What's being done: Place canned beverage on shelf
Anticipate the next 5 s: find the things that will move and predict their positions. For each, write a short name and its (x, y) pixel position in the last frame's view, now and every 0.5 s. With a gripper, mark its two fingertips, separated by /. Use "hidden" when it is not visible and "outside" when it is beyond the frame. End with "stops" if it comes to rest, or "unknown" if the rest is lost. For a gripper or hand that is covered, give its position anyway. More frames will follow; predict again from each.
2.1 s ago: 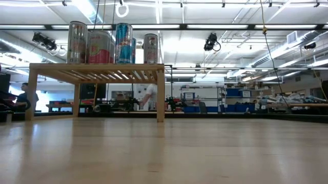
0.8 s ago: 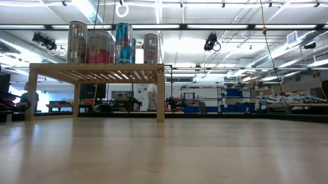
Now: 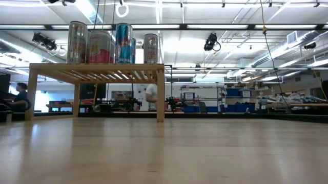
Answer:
robot's left gripper: (74, 2)/outside (76, 1)/outside (76, 5)/outside (63, 20)/outside (40, 20)/outside outside outside outside outside outside outside

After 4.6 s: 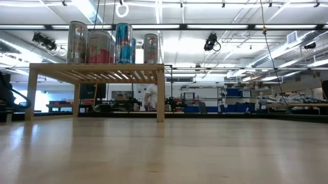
silver and red beverage can: hidden hidden hidden hidden hidden hidden hidden hidden (8, 40) (45, 24) (89, 15)
robot's left gripper: outside outside outside outside outside outside outside outside (5, 29)/outside (49, 9)/outside outside
robot's right gripper: outside outside outside outside outside outside outside outside outside outside/(94, 2) outside

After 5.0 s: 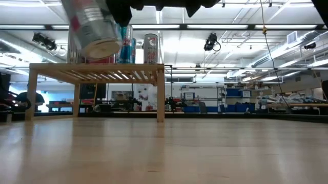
silver and red beverage can: (89, 15) (98, 15) (100, 16) (101, 15) (111, 14) (129, 13) (145, 16) (154, 26) (151, 37) (153, 39) (154, 41)
robot's left gripper: outside outside outside (91, 6)/outside outside outside outside stops
robot's right gripper: outside outside/(83, 4) outside/(84, 3) outside/(87, 15) outside/(92, 10) outside (135, 5)/(139, 14) (149, 16)/(151, 24) (146, 26)/(148, 33) (148, 29)/(149, 36) (149, 32)/(150, 39)

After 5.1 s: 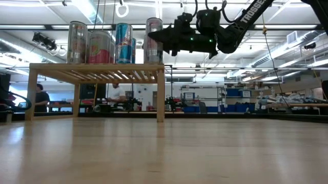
robot's left gripper: outside outside outside outside outside outside outside (24, 21)/outside (31, 50)/outside (30, 54)/outside (29, 54)/outside
robot's right gripper: (149, 33)/(150, 40) (148, 28)/(151, 35) (148, 28)/(151, 36) (156, 6)/(157, 16) outside/(168, 4) outside outside outside/(249, 0) outside/(250, 17) stops

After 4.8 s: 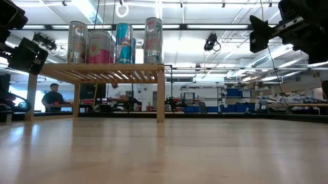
robot's left gripper: (29, 55)/outside (30, 48)/outside (31, 28)/outside (31, 19)/outside outside stops
robot's right gripper: outside/(249, 19) outside outside outside outside outside stops

